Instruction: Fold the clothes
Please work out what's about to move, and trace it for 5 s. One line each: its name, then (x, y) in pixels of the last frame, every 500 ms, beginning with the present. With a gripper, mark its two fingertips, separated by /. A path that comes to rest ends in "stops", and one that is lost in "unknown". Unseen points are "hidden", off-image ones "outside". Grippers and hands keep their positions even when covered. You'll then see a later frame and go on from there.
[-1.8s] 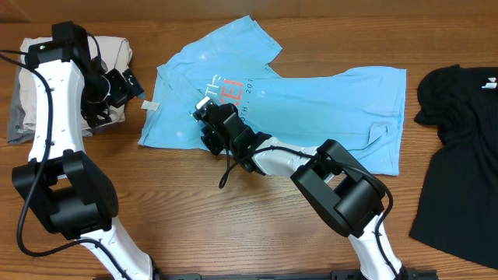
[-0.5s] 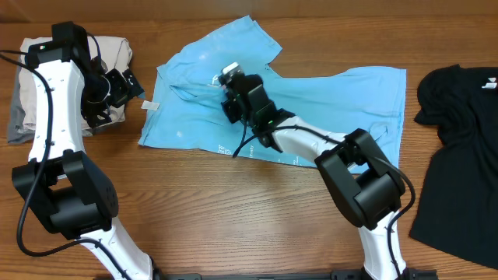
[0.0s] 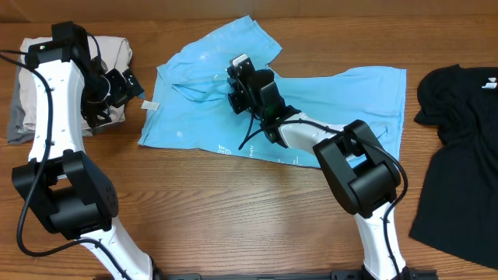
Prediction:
robot's right gripper: (231, 80)/(231, 79) (240, 55)/(251, 51) (274, 106)/(274, 106) (280, 148)/(280, 148) (281, 147)/(281, 147) (292, 143)/(292, 143) (270, 158)/(270, 158) (257, 141)/(257, 141) (231, 149)/(231, 149) (209, 159)/(209, 159) (195, 143)/(195, 143)

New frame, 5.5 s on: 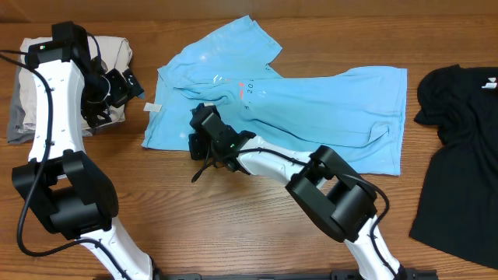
light blue t-shirt: (277, 107) (276, 108) (275, 109) (275, 109) (275, 109) (275, 109) (275, 108) (275, 108) (271, 110) (266, 114) (265, 116)
robot's right gripper: (195, 141)/(195, 141) (184, 154)/(184, 154) (175, 159)/(175, 159) (249, 126)/(249, 126) (273, 136)/(273, 136) (275, 139)/(275, 139) (284, 130)/(284, 130) (285, 127)/(285, 127) (264, 142)/(264, 142) (261, 152)/(261, 152) (335, 132)/(335, 132)

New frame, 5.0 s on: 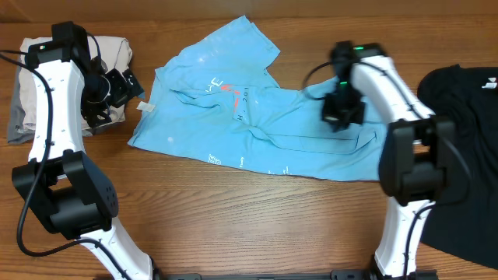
robot's right gripper: (335, 132)/(335, 132) (376, 146)/(376, 146) (381, 156)/(381, 156) (384, 174)/(384, 174) (401, 168)/(401, 168) (370, 136)/(372, 137) (304, 130)/(304, 130) (291, 143)/(299, 139) (289, 145)/(298, 139) (283, 146)/(291, 140) (284, 145)/(292, 140)

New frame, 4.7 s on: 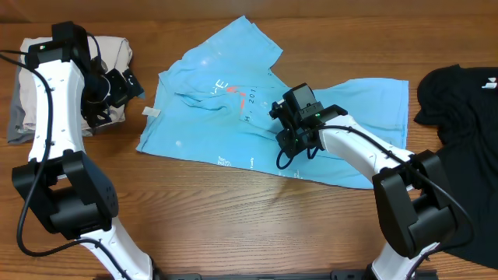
robot's right gripper: (284, 145)/(290, 140) (284, 146)/(292, 141) (288, 143)/(289, 142) (290, 136)/(292, 134) (287, 132)/(292, 129) (292, 131)/(292, 131) (306, 152)/(306, 152) (305, 150)/(305, 150) (303, 155)/(310, 152) (300, 148)/(310, 142) (298, 147)/(308, 140)

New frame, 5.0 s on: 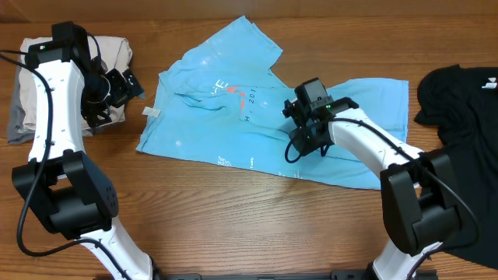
robot's left gripper: (113, 119)/(144, 97) (113, 119)/(144, 97) (113, 119)/(144, 97) (113, 119)/(144, 97) (113, 119)/(144, 97) (113, 119)/(144, 97) (113, 119)/(144, 97) (113, 119)/(144, 97) (113, 119)/(144, 97) (112, 117)/(143, 94) (150, 110)/(152, 109)
robot's right gripper: (298, 147)/(308, 140) (300, 146)/(306, 143) (303, 132)/(303, 132) (305, 123)/(313, 118) (340, 125)/(343, 125) (364, 149)/(364, 149) (368, 156)/(368, 156) (371, 141)/(373, 141) (379, 122)/(388, 126) (397, 98)/(431, 119) (397, 98)/(431, 119)

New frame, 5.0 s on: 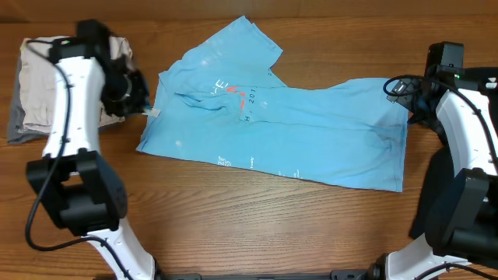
robot's left gripper: (150, 110)/(152, 109) (162, 134)/(164, 134) (151, 158)/(151, 158) (146, 171)/(146, 171) (144, 138)/(144, 138) (147, 146)/(147, 146) (141, 173)/(141, 173) (141, 187)/(142, 187) (145, 61)/(175, 53) outside (208, 23)/(234, 26)

